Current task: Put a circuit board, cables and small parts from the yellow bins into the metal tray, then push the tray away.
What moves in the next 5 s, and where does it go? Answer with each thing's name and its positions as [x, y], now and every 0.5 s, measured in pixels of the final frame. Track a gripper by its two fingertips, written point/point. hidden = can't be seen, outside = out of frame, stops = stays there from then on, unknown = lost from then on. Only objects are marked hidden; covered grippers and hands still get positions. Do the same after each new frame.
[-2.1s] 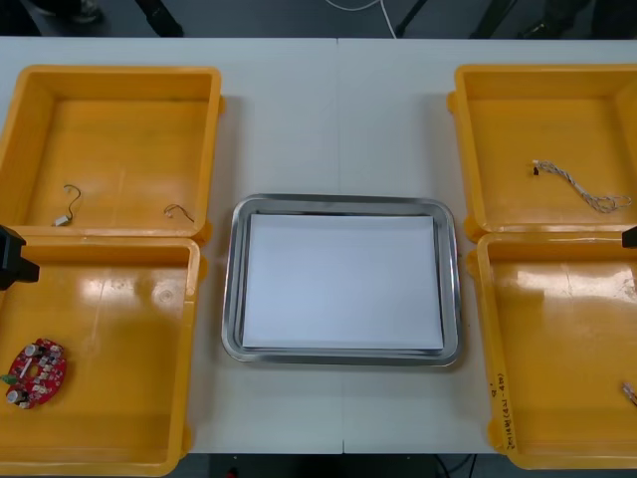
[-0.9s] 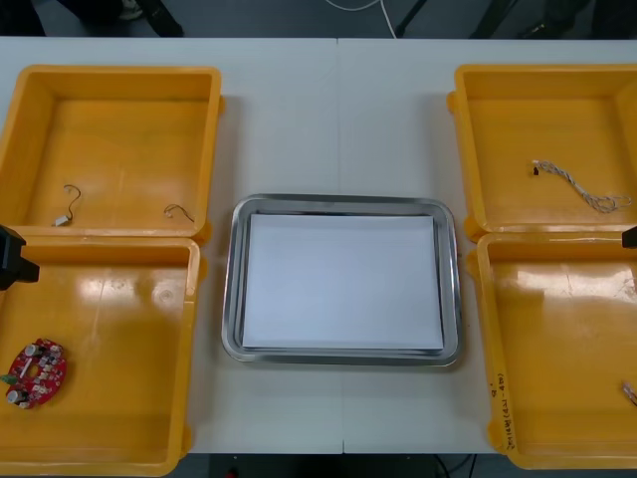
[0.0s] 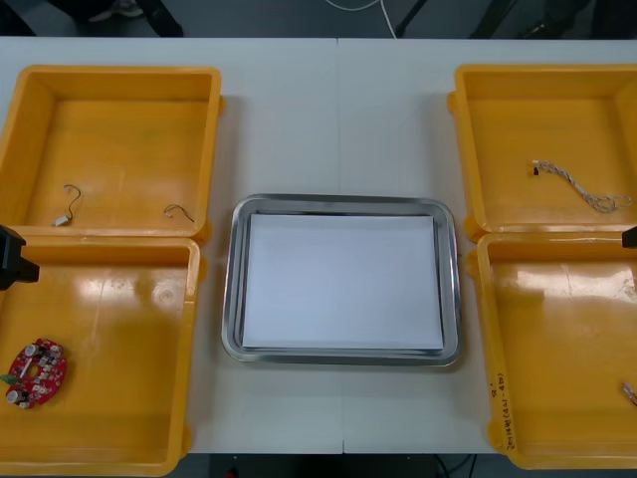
left gripper: [38, 273]/[24, 245] [38, 273]/[24, 245] [38, 273]/[24, 245] [38, 273]/[24, 245] [38, 274]/[25, 247] [36, 279]/[24, 252] [18, 283]/[11, 256] outside outside outside outside

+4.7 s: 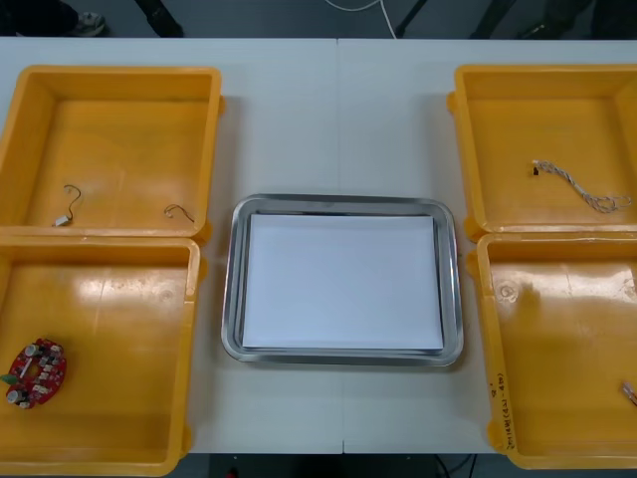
left gripper: outside outside [0, 366]/[3, 337] outside outside [4, 381]/[19, 356] [6, 387]/[20, 360] [8, 392]/[22, 364] [14, 388]/[24, 371] [17, 382]/[23, 374] [11, 363]/[15, 355]
right gripper: outside outside outside outside outside [635, 412]/[617, 383] [633, 415]/[613, 385] [628, 417]/[609, 386] [629, 414]/[617, 384] [629, 410]/[617, 382] [630, 386]/[620, 365]

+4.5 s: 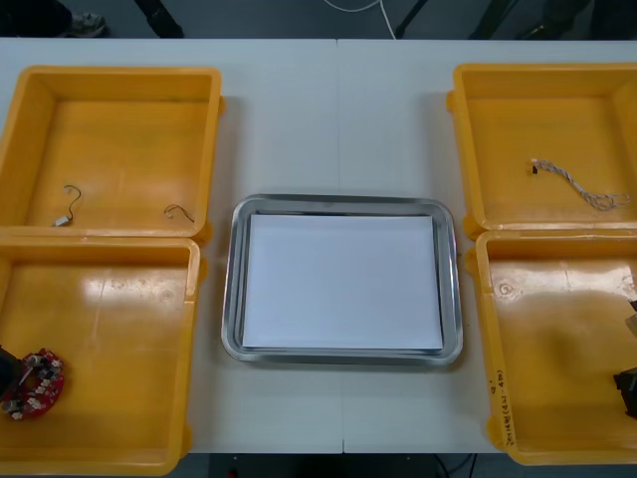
red circuit board: [32, 384] [24, 369] [16, 354] [8, 339] [80, 316] [146, 297] [192, 286] [239, 285] [262, 293] [275, 300] [279, 303]
multicolored wire harness: hidden hidden hidden [630, 361] [610, 349] [591, 340] [582, 342] stops
left gripper: [17, 382]/[23, 374] [11, 363]/[15, 355] [6, 343]/[8, 336] [0, 324]/[0, 317] [75, 298]/[76, 291] [144, 277]/[147, 270] [191, 267]/[194, 260] [240, 268]/[243, 261] [263, 276]/[266, 269] [276, 285]/[279, 278] [280, 289]/[283, 282]
right gripper: [629, 410]/[617, 382] [630, 386]/[620, 365] [630, 362]/[622, 347] [631, 338]/[625, 330] [613, 330]/[607, 323] [596, 324]/[589, 312] [599, 328]/[577, 309] [603, 328]/[575, 309] [621, 317]/[592, 297] [635, 312]/[611, 289] [635, 338]/[622, 310]

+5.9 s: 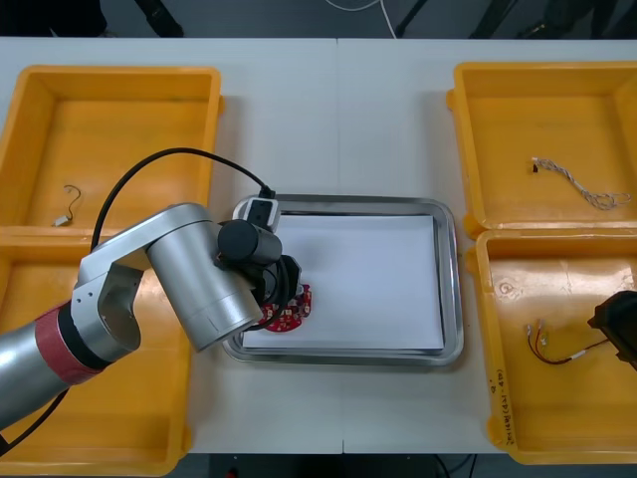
multicolored wire harness: [580, 343] [580, 343] [580, 343] [580, 343] [581, 346] [586, 350] [610, 331] [626, 315] [629, 299] [587, 274] [517, 247]
left gripper: [281, 294]/[287, 276] [281, 296]/[289, 269] [277, 275]/[286, 246] [250, 226]/[255, 194] [202, 176]/[200, 138] [101, 154]/[90, 112] [44, 162]/[32, 120] [29, 165]/[17, 126] [39, 163]/[29, 128] [58, 169]/[49, 138] [78, 181]/[72, 153]
right gripper: [619, 356]/[590, 323] [601, 362]/[575, 329] [595, 367]/[570, 333] [590, 372]/[566, 338] [583, 367]/[571, 351] [590, 363]/[584, 356] [622, 340]/[619, 332] outside outside outside [529, 247]/[523, 239]

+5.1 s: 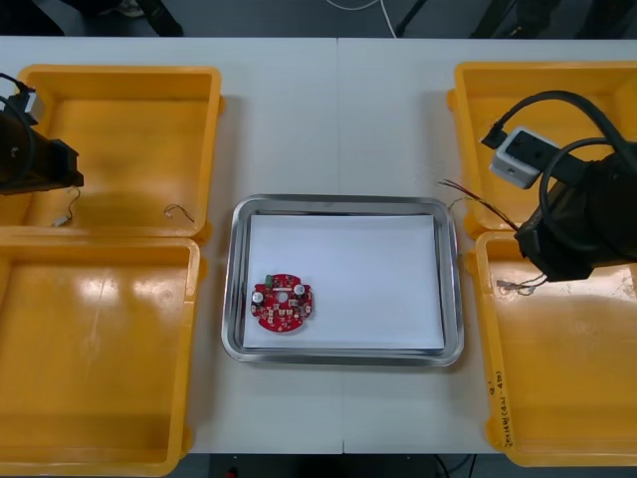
multicolored wire harness: [504, 242] [451, 264] [419, 288] [392, 313] [383, 313] [377, 317] stops
small silver part with wire: [69, 206] [69, 206] [69, 206] [71, 206] [83, 205] [89, 190] [93, 180] stops
left gripper: [82, 183]/[77, 156] [96, 196]/[91, 171] [96, 202]/[91, 179] [91, 203]/[89, 190] [91, 201]/[90, 195] [95, 184]/[94, 178] [99, 175]/[98, 169] [104, 172]/[103, 162] [111, 170]/[107, 152] [110, 170]/[103, 145] [100, 177]/[94, 149]
right gripper: [529, 247]/[523, 239] [475, 265]/[473, 257] [438, 286]/[437, 278] [408, 307]/[408, 299] [397, 305]/[397, 297] [389, 314]/[389, 295] [397, 316]/[397, 283] [419, 300]/[413, 269] [457, 258]/[437, 237] [516, 208]/[485, 194] [584, 185]/[554, 175]

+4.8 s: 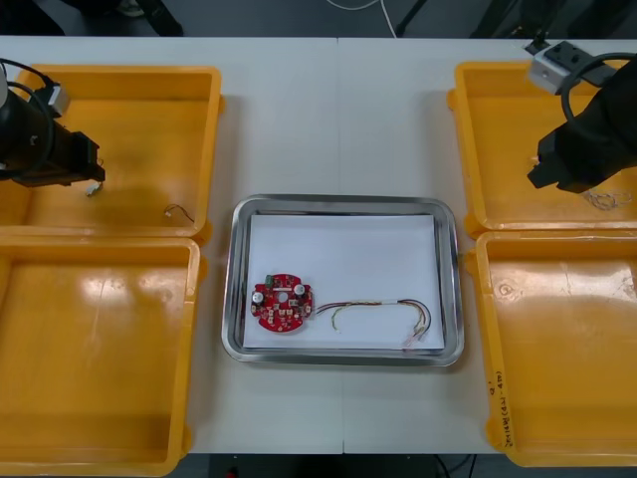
small silver part with wire: [96, 176] [96, 176] [96, 176] [96, 176] [96, 176] hidden hidden [89, 185] [84, 175] [114, 172] [177, 174]
left gripper: [102, 178]/[97, 150] [95, 175]/[89, 148] [94, 170]/[89, 144] [100, 176]/[95, 151] [111, 186]/[107, 162] [114, 186]/[111, 167] [106, 182]/[105, 175] [98, 180]/[98, 174] [93, 168]/[93, 162] [123, 166]/[124, 160] [188, 167]/[191, 161]
right gripper: [562, 188]/[530, 178] [616, 180]/[590, 169] [635, 179]/[626, 168] [635, 179]/[627, 167] [633, 181]/[620, 169] [616, 183]/[592, 172] [604, 194]/[582, 184] [603, 186]/[581, 176] [595, 195]/[574, 185] [592, 190]/[570, 180] [598, 180]/[575, 172]

